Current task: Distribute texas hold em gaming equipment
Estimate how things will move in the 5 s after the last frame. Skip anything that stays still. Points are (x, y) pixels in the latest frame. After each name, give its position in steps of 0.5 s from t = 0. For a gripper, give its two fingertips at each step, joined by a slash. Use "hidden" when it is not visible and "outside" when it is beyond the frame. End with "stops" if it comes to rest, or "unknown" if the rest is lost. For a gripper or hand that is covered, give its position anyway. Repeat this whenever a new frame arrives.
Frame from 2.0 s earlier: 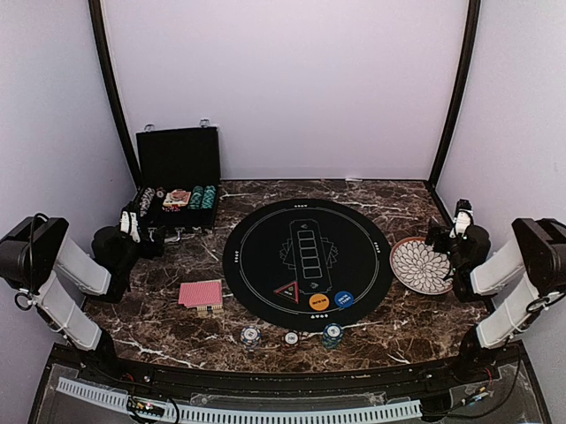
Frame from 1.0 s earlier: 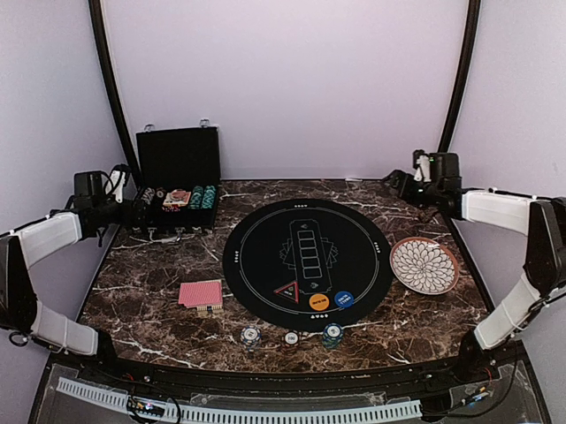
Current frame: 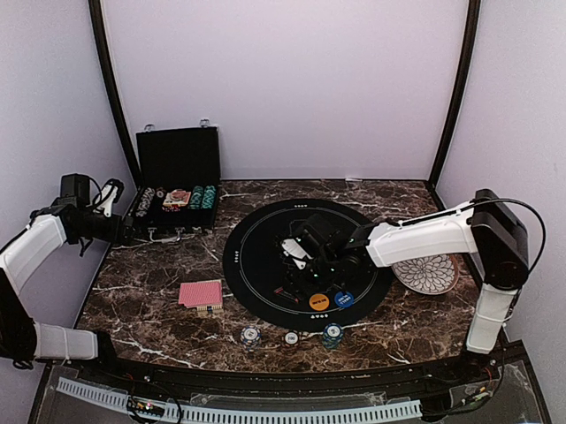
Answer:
red-edged black triangular marker: (288, 291) (288, 291) (282, 286) (265, 273) (253, 263) stops
orange big blind button: (318, 302) (318, 302) (318, 302) (318, 302) (318, 302) (318, 302) (318, 302) (318, 301) (310, 292) (303, 271) (300, 251)
robot's left gripper: (110, 224)/(138, 230) (109, 218)/(137, 226) (113, 214)/(140, 220) (112, 211)/(139, 216) (113, 210)/(140, 215) (114, 210)/(140, 215) (114, 206)/(140, 210) stops
robot's right gripper: (285, 289)/(302, 273) (288, 300)/(304, 285) (291, 299)/(298, 291) (271, 282)/(277, 277) (254, 270)/(260, 265) (282, 273)/(301, 259) (318, 301)/(332, 290) (318, 310)/(332, 298) (312, 301)/(324, 292) (301, 276)/(315, 269) (298, 247)/(311, 243)

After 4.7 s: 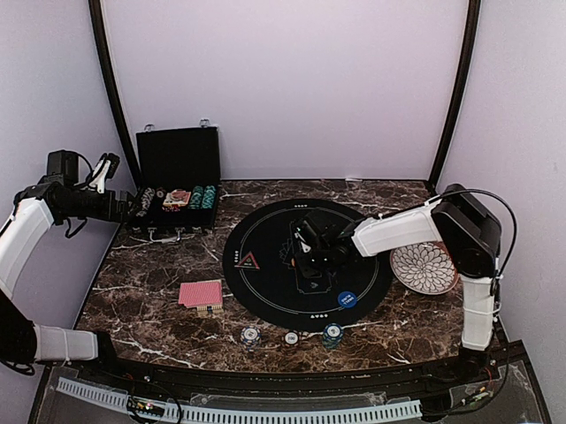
orange big blind button: (301, 262) (300, 245) (300, 227) (300, 217) stops
robot's left gripper: (116, 203)/(141, 206) (116, 204)/(141, 207) (117, 206)/(142, 209) (116, 208)/(142, 211) (117, 210)/(142, 213) (116, 214)/(142, 216) (117, 213)/(142, 216) (115, 214)/(141, 221) (118, 208)/(142, 214) (125, 227)/(147, 232) (129, 234)/(151, 241)
robot's right gripper: (298, 266)/(312, 261) (299, 241)/(312, 238) (299, 229)/(311, 226) (297, 221)/(313, 218) (327, 249)/(347, 244) (325, 279)/(348, 268) (318, 298)/(347, 276) (317, 251)/(349, 237) (313, 240)/(345, 230) (323, 299)/(347, 282) (326, 343)/(345, 322)

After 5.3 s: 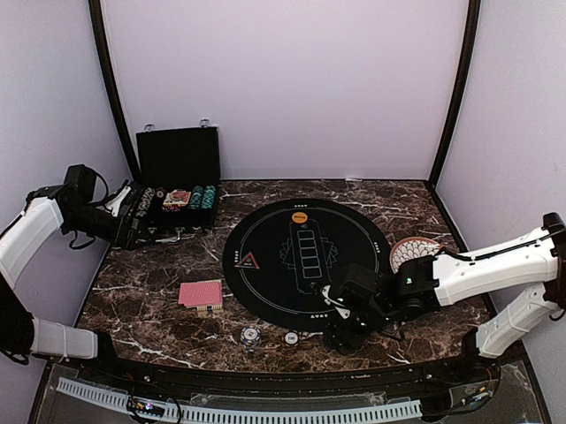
robot's left gripper: (134, 233)/(154, 240) (134, 229)/(155, 236) (134, 227)/(154, 234) (133, 224)/(154, 231) (133, 221)/(153, 228) (133, 220)/(153, 227) stops
robot's right gripper: (325, 342)/(346, 321) (322, 341)/(340, 323) (323, 340)/(338, 324) (323, 339)/(336, 325) (323, 338)/(336, 324) (324, 337)/(334, 327) (323, 329)/(334, 318) (313, 248)/(325, 243) (310, 223)/(322, 221) stops

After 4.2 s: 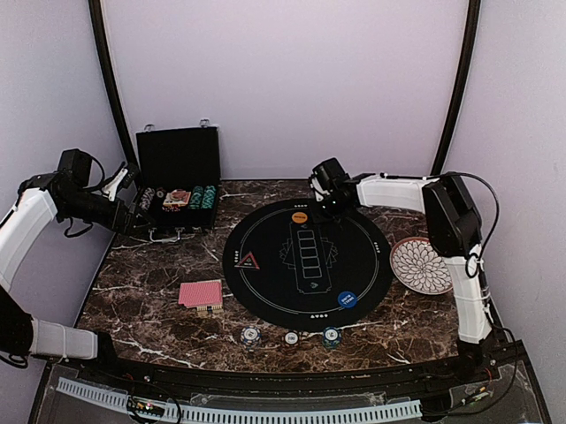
robot's right gripper: (310, 219)/(321, 216) (311, 226)/(322, 224) (306, 223)/(324, 219) (308, 222)/(333, 214) (317, 319)/(344, 299) (323, 342)/(347, 322) (324, 342)/(343, 326) (325, 342)/(339, 328) (324, 340)/(335, 330) (299, 307)/(311, 298) (268, 293)/(278, 285)

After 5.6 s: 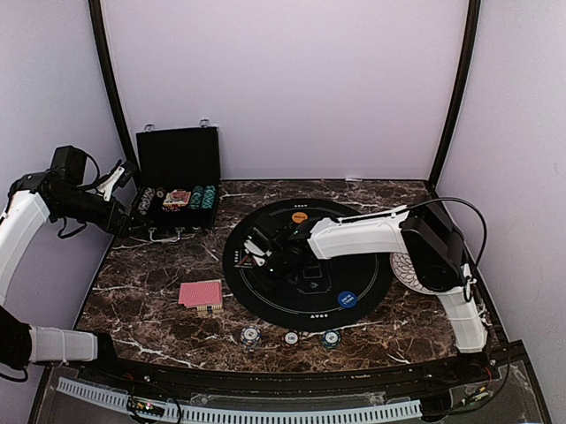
robot's right gripper: (255, 286)/(266, 279) (256, 283)/(273, 271) (311, 310)/(336, 290) (322, 342)/(345, 320) (319, 347)/(336, 328) (322, 344)/(333, 332) (323, 343)/(333, 333) (323, 344)/(334, 333) (327, 342)/(336, 332) (335, 295)/(346, 288) (349, 289)/(361, 285)

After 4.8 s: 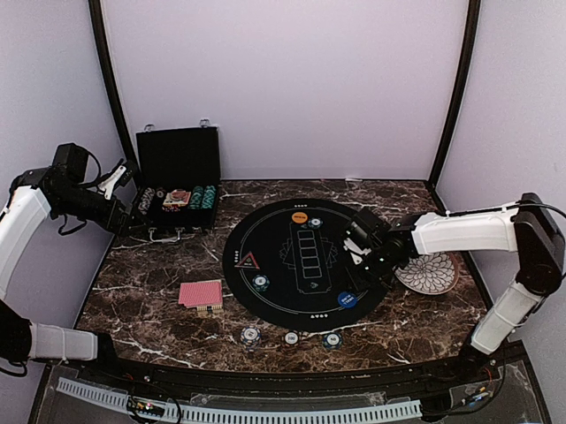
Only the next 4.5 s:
robot's right gripper: (348, 288)/(360, 283) (354, 288)/(365, 284) (350, 285)/(370, 278) (301, 309)/(328, 286) (286, 340)/(309, 310) (285, 349)/(303, 321) (285, 348)/(295, 331) (285, 342)/(293, 329) (271, 265)/(282, 256) (268, 258)/(278, 252)

